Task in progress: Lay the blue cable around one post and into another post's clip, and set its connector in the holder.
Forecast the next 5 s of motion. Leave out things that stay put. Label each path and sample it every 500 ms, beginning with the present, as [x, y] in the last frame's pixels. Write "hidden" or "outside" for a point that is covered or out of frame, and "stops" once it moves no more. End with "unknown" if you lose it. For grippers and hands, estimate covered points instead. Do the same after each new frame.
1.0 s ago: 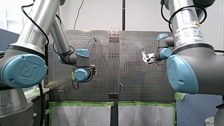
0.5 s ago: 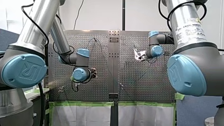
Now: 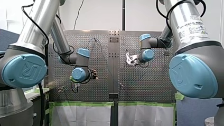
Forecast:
robot's left gripper: [95, 75] [92, 77] [86, 79] [86, 79] [88, 78] [85, 76] [84, 76] stops
robot's right gripper: [134, 62] [128, 66] [123, 71] [126, 72] [121, 75] [117, 76] [114, 75] stops

